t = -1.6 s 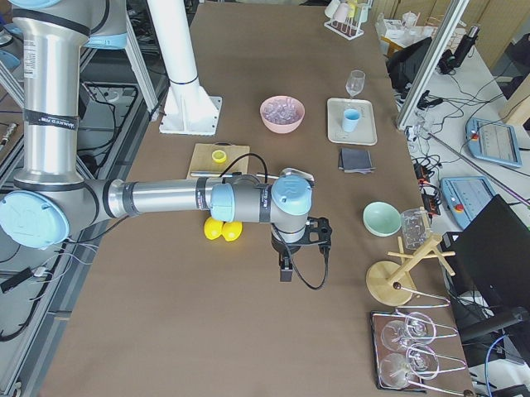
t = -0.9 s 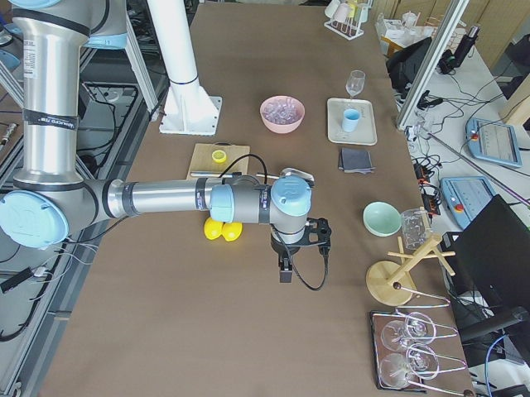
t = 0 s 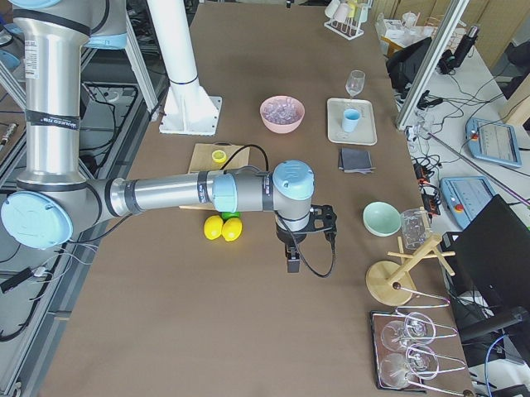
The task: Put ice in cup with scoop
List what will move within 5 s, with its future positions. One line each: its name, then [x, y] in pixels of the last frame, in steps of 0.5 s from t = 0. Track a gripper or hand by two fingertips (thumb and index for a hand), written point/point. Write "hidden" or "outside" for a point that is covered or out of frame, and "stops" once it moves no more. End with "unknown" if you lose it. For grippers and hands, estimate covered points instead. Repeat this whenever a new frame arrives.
robot's left gripper: [293, 4]/[290, 8] [297, 30]/[287, 32] [293, 51]/[279, 50] [285, 69]/[269, 68] [277, 80]/[260, 78] [274, 90]/[258, 89] [276, 100]/[259, 99] [281, 101]/[264, 101] [285, 100]/[267, 99] stops
robot's right gripper: [289, 240]/[292, 269] [294, 235]/[298, 263] [291, 210]/[295, 235] [282, 175]/[281, 196] [273, 159]/[271, 177] [271, 164]/[268, 181] [265, 168]/[262, 184] [263, 172]/[260, 187] [262, 175]/[260, 185] stops

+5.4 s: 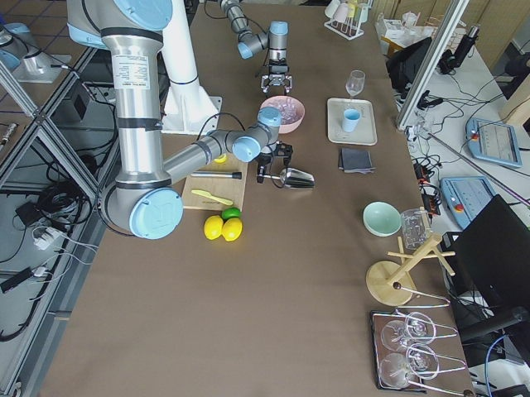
metal scoop: [291, 178] [294, 176] [298, 175] [303, 167] [308, 154] [309, 141] [299, 126] [289, 110] [282, 101] [278, 103] [276, 104]
robot's right gripper: [261, 174]/[259, 182] [261, 175]/[260, 181] [263, 175]/[263, 179] [276, 171]/[277, 175] [279, 160]/[280, 164] [278, 147]/[280, 151] [266, 125]/[268, 128] [257, 106]/[260, 108] [259, 100]/[263, 102] stops

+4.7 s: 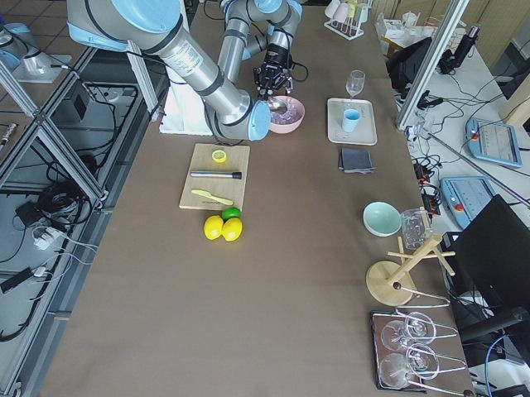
metal scoop: [276, 103] [276, 105] [277, 106] [277, 109] [277, 112] [278, 114] [279, 116] [278, 118] [275, 118] [273, 117] [270, 117]
human hand: outside outside [508, 44]/[503, 45] outside [515, 52]/[509, 50] [513, 55]/[508, 52] [510, 61]/[504, 56] [508, 64]/[503, 58] outside outside outside
robot's right gripper: [259, 99]/[264, 101] [264, 96]/[268, 97] [264, 97]/[269, 98] [265, 101]/[270, 102] [267, 105]/[272, 106] [268, 113]/[273, 114] [271, 121]/[276, 121] [271, 127]/[275, 127] [271, 131]/[276, 131] [272, 133]/[276, 133] [272, 135]/[277, 136]

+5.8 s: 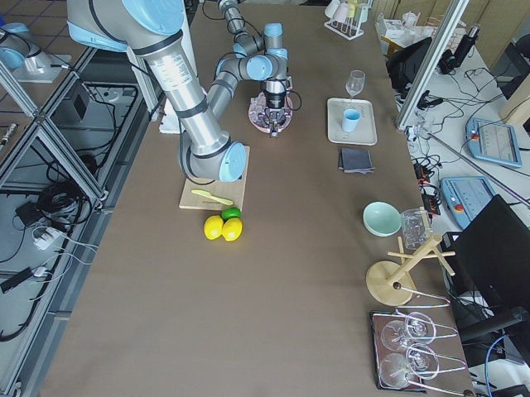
metal scoop: [266, 116] [266, 115] [270, 114] [275, 115] [280, 115] [283, 115] [284, 116] [285, 116] [286, 116] [289, 116] [295, 115]
pink bowl of ice: [270, 113] [269, 113] [271, 113] [276, 113] [280, 114] stops
clear ice cube: [253, 102] [250, 103] [250, 106] [250, 109] stops
robot's right gripper: [271, 137]/[275, 138] [271, 135]/[275, 136] [274, 135]/[279, 135] [281, 135]/[285, 134] [287, 133]/[291, 133] [292, 133]/[296, 133] stops

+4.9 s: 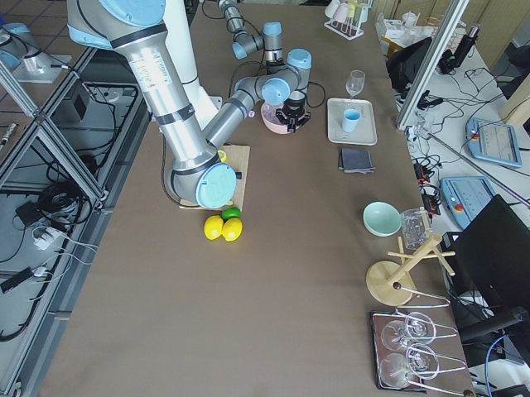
metal scoop: [291, 115] [304, 114] [318, 113] [331, 111] [340, 108] [349, 106] [355, 103] [350, 103] [343, 104] [337, 105] [330, 106]
robot's right gripper: [288, 131]/[293, 131] [295, 131]/[300, 133] [301, 135]/[304, 137] [305, 129]/[308, 132] [317, 119]/[320, 122] [324, 111]/[327, 113] [329, 108]/[331, 111] [324, 104]/[326, 106] [315, 100]/[318, 102] [308, 102]/[310, 105] [305, 103]/[307, 105]

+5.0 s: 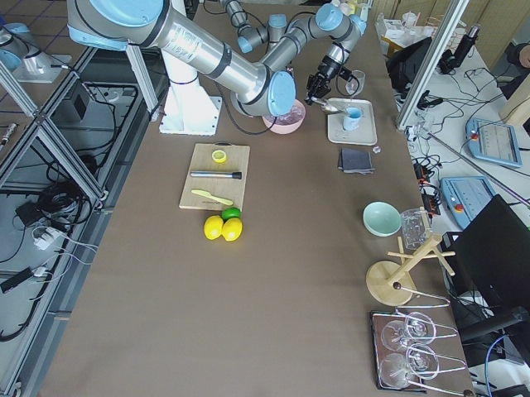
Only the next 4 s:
metal scoop: [330, 106] [327, 103] [323, 108] [318, 116] [313, 125] [307, 146] [299, 161] [291, 168] [287, 170]
robot's left gripper: [287, 91]/[271, 92] [297, 63]/[282, 64] [302, 37]/[288, 38] [299, 17]/[287, 19] outside/[285, 2] outside stops
robot's right gripper: [305, 103]/[307, 105] [304, 101]/[306, 103] [304, 98]/[306, 100] [300, 105]/[303, 107] [282, 125]/[283, 128] [273, 152]/[274, 155] [267, 164]/[267, 168] [259, 168]/[259, 171] [255, 168]/[255, 172]

